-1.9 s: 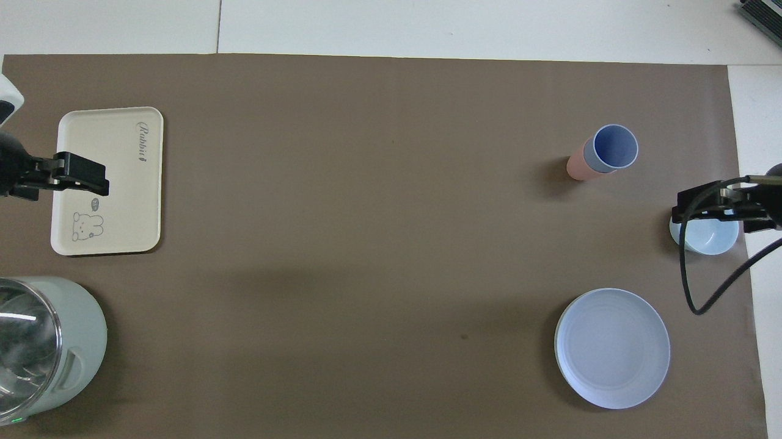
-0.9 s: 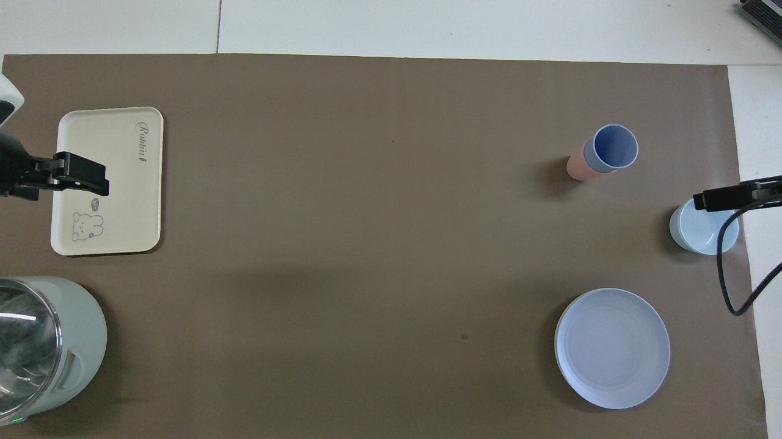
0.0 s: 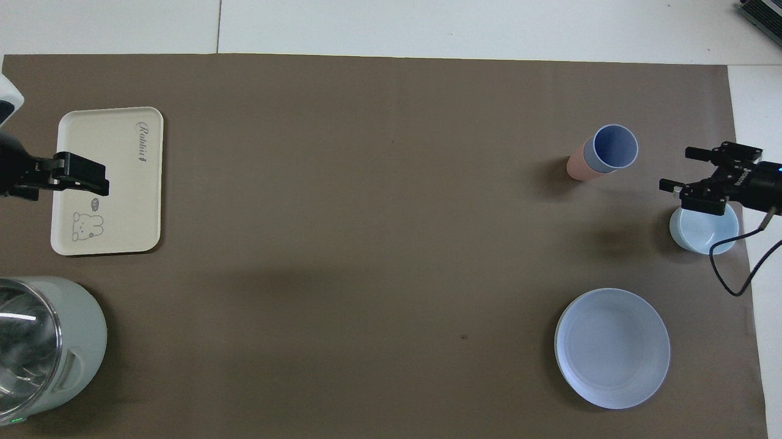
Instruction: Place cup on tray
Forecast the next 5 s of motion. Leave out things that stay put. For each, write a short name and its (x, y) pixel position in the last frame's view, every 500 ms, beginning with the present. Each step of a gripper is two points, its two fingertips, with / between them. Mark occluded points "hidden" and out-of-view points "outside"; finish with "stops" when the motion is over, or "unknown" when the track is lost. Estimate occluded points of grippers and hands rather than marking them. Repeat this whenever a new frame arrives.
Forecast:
blue cup: (606, 151) (606, 151) (606, 151) (604, 149) (603, 150) (601, 150) (603, 147) (622, 131) (604, 133) (493, 169) (484, 173)
pink cup: (595, 156) (595, 156) (595, 156) (593, 155) (592, 156) (591, 156) (593, 153) (619, 142) (607, 144) (509, 184) (501, 186)
robot's left gripper: (101, 188)/(35, 193) (101, 188)/(35, 193) (101, 188)/(36, 194) (101, 188)/(36, 194) (105, 191)/(39, 196) (98, 199)/(29, 202) (103, 199)/(34, 201) (136, 195)/(72, 199) (274, 144)/(231, 168) (409, 129)/(372, 155) (455, 152)/(419, 172)
robot's right gripper: (686, 152)/(661, 182) (649, 149)/(627, 181) (632, 148)/(609, 179) (613, 142)/(588, 173) (611, 144)/(586, 175) (597, 142)/(573, 171) (599, 138)/(577, 166) (626, 126)/(604, 160) (580, 135)/(556, 174) (516, 157)/(492, 200) (510, 162)/(486, 205)

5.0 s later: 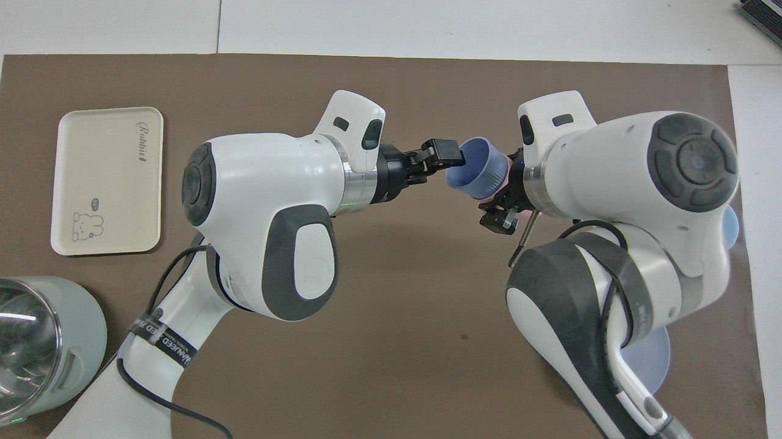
blue cup: (484, 173) (484, 173) (486, 168) (413, 122) (229, 78) (105, 123) (55, 150) (74, 154) (82, 153) stops
pink cup: (501, 187) (501, 187) (503, 187) (514, 180) (556, 150) (603, 131) (598, 129) (598, 147) (596, 154) stops
robot's left gripper: (456, 154)/(421, 172) (467, 162)/(446, 172) (461, 169)/(457, 171) (364, 118)/(361, 121) (159, 74)/(155, 76) (75, 116)/(71, 117) (24, 151)/(20, 152) (55, 156)/(51, 157) (61, 140)/(38, 143) (82, 134)/(40, 129) (96, 152)/(47, 140)
robot's right gripper: (510, 162)/(486, 205) (510, 161)/(487, 204) (513, 161)/(490, 204) (522, 158)/(497, 200) (578, 123)/(547, 157) (609, 113)/(582, 140) (605, 116)/(578, 139) (607, 136)/(583, 160) (605, 138)/(578, 165) (621, 125)/(591, 151) (647, 128)/(618, 153)

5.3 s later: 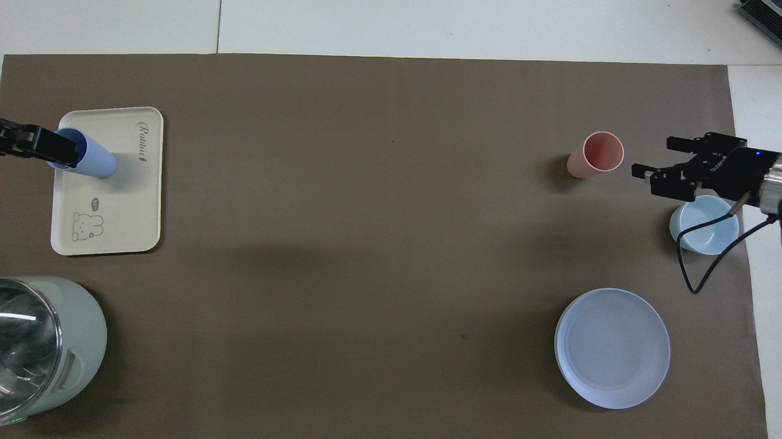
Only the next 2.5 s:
robot's left gripper: (69, 160)/(6, 149) (87, 156)/(23, 150) (87, 169)/(25, 166) (81, 171)/(13, 166) stops
robot's right gripper: (667, 142)/(633, 168) (660, 152)/(615, 173) (627, 176)/(574, 189) (628, 214)/(568, 215) (721, 221)/(654, 212) (748, 225)/(680, 223)

